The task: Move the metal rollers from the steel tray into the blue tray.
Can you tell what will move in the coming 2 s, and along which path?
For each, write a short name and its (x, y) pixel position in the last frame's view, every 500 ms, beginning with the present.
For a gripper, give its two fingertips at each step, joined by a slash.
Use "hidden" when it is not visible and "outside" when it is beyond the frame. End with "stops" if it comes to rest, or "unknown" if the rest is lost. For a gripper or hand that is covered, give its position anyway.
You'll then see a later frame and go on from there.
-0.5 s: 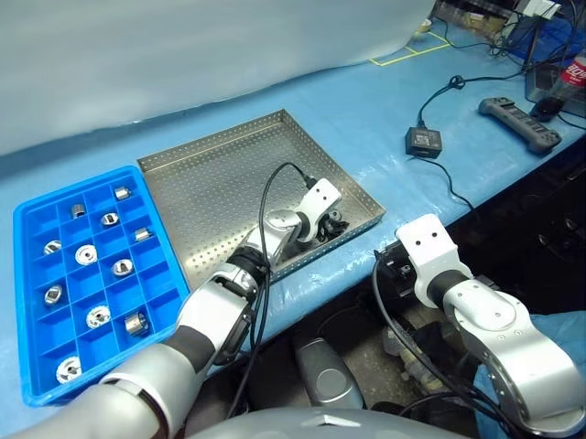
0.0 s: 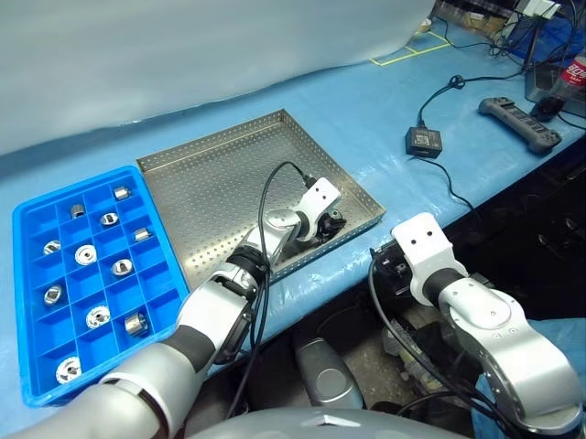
metal roller: (334, 217) (295, 185) (224, 210) (225, 233) hidden
left gripper: (346, 221)/(334, 213) (312, 189)/(295, 177) (242, 209)/(223, 205) (244, 234)/(223, 228) (255, 234)/(223, 225)
right gripper: (371, 256)/(396, 237) (322, 241)/(353, 222) (288, 240)/(310, 216) stops

